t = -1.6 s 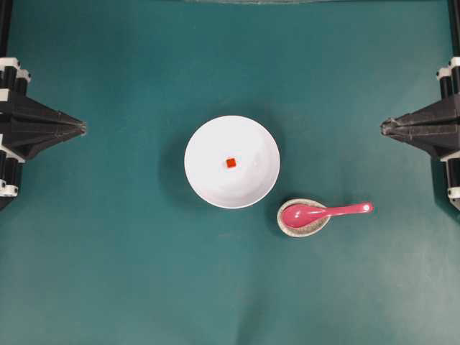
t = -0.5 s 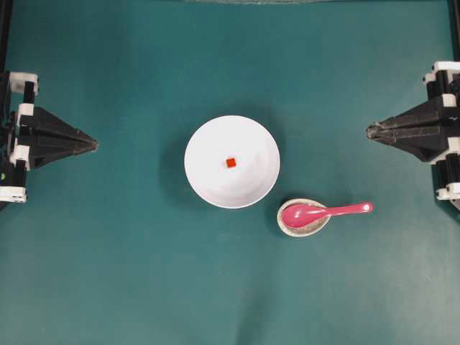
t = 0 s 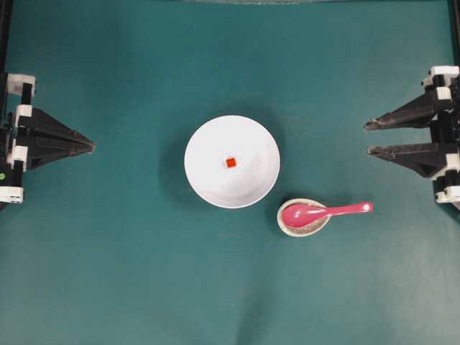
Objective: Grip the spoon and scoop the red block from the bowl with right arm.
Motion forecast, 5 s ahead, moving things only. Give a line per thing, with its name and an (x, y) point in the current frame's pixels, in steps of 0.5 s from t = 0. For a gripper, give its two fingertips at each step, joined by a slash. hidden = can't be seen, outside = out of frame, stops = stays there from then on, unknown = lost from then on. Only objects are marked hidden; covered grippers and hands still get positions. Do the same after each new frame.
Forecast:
robot's right gripper: (373, 163)/(369, 115) (356, 199)/(349, 154) (358, 214)/(352, 174) (358, 225)/(353, 188) (355, 229)/(350, 191) (354, 228)/(350, 192) (353, 229)/(347, 192) (348, 229)/(344, 196) (346, 226)/(343, 192) (345, 226)/(341, 192) (344, 221)/(341, 196)

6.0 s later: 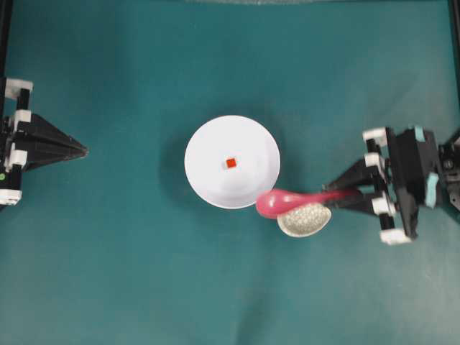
pink ceramic spoon: (303, 201) (288, 183) (272, 165) (261, 156) (256, 160) (264, 148) (265, 152) (264, 158) (257, 160) (242, 161) (231, 158)
small red block: (231, 162) hidden hidden hidden hidden (231, 162) (231, 162) (231, 162) (225, 162) (211, 162) (201, 160)
robot's right gripper: (328, 212)/(324, 185) (311, 174)/(311, 146) (302, 163)/(302, 134) (284, 160)/(286, 133) (279, 164)/(279, 137) (280, 151)/(283, 125) (279, 153)/(283, 128) (276, 161)/(279, 136) (272, 164)/(275, 140) (253, 164)/(256, 139) (242, 162)/(246, 138)

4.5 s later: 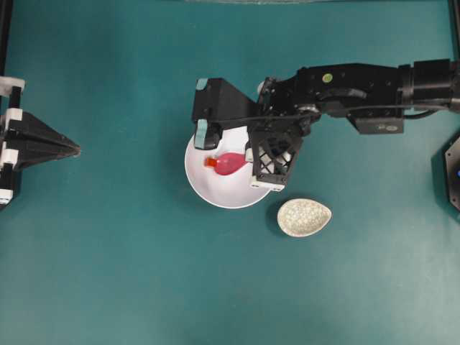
pink ceramic spoon: (241, 161) (231, 158) (230, 158) (227, 155) (227, 157) (229, 160) (234, 161) (244, 158) (247, 155) (246, 149) (246, 144)
small red block: (211, 162) (201, 160) (200, 159) (194, 156) (195, 159) (199, 163) (205, 164) (216, 160) (219, 156) (218, 148) (217, 143)
robot's right gripper: (252, 164)/(256, 140) (242, 162)/(246, 138) (242, 162)/(246, 138) (239, 159)/(243, 134) (231, 157)/(235, 132) (243, 164)/(247, 138) (249, 169)/(252, 143) (265, 169)/(267, 143) (271, 164)/(274, 138) (269, 159)/(272, 132) (275, 156)/(278, 128)

